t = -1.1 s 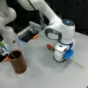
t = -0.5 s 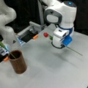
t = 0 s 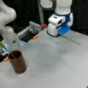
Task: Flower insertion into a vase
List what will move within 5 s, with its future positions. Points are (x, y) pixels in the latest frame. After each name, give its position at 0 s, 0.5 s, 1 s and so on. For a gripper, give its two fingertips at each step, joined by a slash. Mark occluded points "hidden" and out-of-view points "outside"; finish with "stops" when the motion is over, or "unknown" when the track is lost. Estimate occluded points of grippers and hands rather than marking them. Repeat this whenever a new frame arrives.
red tulip with green stem: (61, 35) (54, 26) (44, 22) (31, 23) (17, 25) (7, 27) (3, 29) (1, 32) (1, 34) (1, 35) (2, 36)
gripper: (60, 36)/(60, 36) (52, 26)/(52, 26) (44, 24)/(44, 24) (29, 24)/(29, 24) (18, 25)/(18, 25) (6, 29)/(6, 29) (2, 31)/(3, 30) outside outside outside outside

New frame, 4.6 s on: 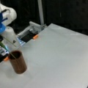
red tulip with green stem: (1, 35) (2, 37) (2, 38) (3, 39) (4, 41) (5, 43) (6, 44) (8, 46) (9, 46) (11, 45) (12, 43)
gripper: outside outside outside outside outside (1, 41)/(1, 41) (4, 45)/(4, 45) (7, 49)/(7, 48) (11, 52)/(11, 52) (13, 53)/(15, 51) (13, 53)/(21, 47)

